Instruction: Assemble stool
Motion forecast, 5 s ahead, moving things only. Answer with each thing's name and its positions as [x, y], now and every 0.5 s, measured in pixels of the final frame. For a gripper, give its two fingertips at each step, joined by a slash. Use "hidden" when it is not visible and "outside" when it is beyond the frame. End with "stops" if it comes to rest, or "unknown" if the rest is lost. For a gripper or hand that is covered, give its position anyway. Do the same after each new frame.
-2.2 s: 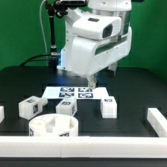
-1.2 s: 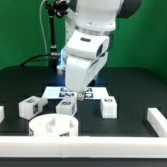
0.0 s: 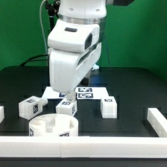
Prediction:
round white stool seat: [53, 128] [53, 128] [53, 128] [55, 127] [61, 127] [74, 128] [87, 129] [96, 129] [113, 130] [128, 130] [131, 130]
gripper: [72, 100]/[82, 87] [62, 106]/[77, 93] [55, 119]/[71, 105] [55, 127]/[71, 112] [60, 125]/[68, 117] [60, 125]/[68, 117] [80, 127]/[87, 119] [104, 129]/[111, 122] [125, 128]/[132, 121] [138, 130]/[145, 123] [136, 132]/[147, 120]

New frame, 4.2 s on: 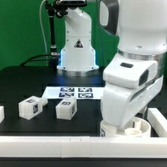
round white stool seat: [126, 130] [129, 130] [133, 130] [137, 130] stops
gripper: [131, 129]/[138, 122] [140, 129]/[146, 122] [136, 130]/[148, 117] [126, 110]/[140, 98] [106, 107]/[122, 97] [97, 107]/[121, 101] [95, 106]/[123, 104] [96, 106]/[124, 108] [96, 105]/[123, 105] [98, 106]/[124, 105] [96, 106]/[122, 105]

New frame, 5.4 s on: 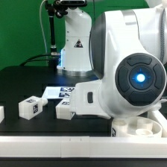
white stool leg: hidden hidden hidden [113, 96] [117, 96] [122, 98] [129, 99] [136, 99] [150, 102] [154, 107] [153, 110]
gripper: [98, 109]/[121, 108] [103, 109]/[116, 109] [104, 97]/[118, 97] [106, 100]/[120, 99] [110, 91]/[126, 90] [112, 95]/[130, 94] [116, 87]/[134, 86] [129, 84]/[149, 82] [143, 89]/[162, 87] [144, 91]/[163, 89] [144, 98]/[162, 96]

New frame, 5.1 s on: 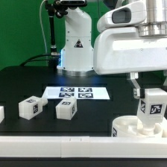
white stool leg: [153, 110] [152, 110] [150, 111] [147, 114] [150, 115] [152, 116] stops
gripper: [144, 98]/[162, 96] [143, 97]/[161, 95] [140, 98]/[158, 97] [139, 103]/[156, 101] [140, 103]/[157, 102] [132, 104]/[165, 101] [136, 99]/outside [134, 92]/outside [131, 96]/[164, 93] [135, 100]/outside [140, 104]/[162, 102]

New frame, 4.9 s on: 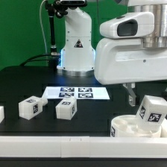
white stool leg: [152, 116] [151, 116] [150, 115] [149, 113] [147, 112] [152, 112] [149, 111] stops
gripper: [137, 105]/[165, 102] [142, 104]/[160, 102] [141, 102]/[161, 102] [144, 100]/[161, 102] [144, 100]/[158, 103] [156, 99]/[163, 104] [159, 98]/[165, 104] [156, 90]/outside [151, 89]/outside [150, 86]/outside [147, 86]/outside

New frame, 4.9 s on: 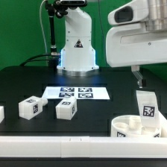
white stool leg: [148, 111] [148, 111] [148, 111] [148, 111] [148, 111] [147, 111] [146, 110] [149, 110] [152, 110] [155, 111] [157, 112]
gripper: [147, 86]/outside [146, 87]/outside [154, 90]/outside [153, 97]/[163, 89] [150, 107]/[159, 98] [152, 105]/[157, 100] [147, 105]/[158, 101] [145, 104]/[163, 102] [145, 103]/[164, 103] [145, 103]/[161, 105] [151, 102]/[161, 107]

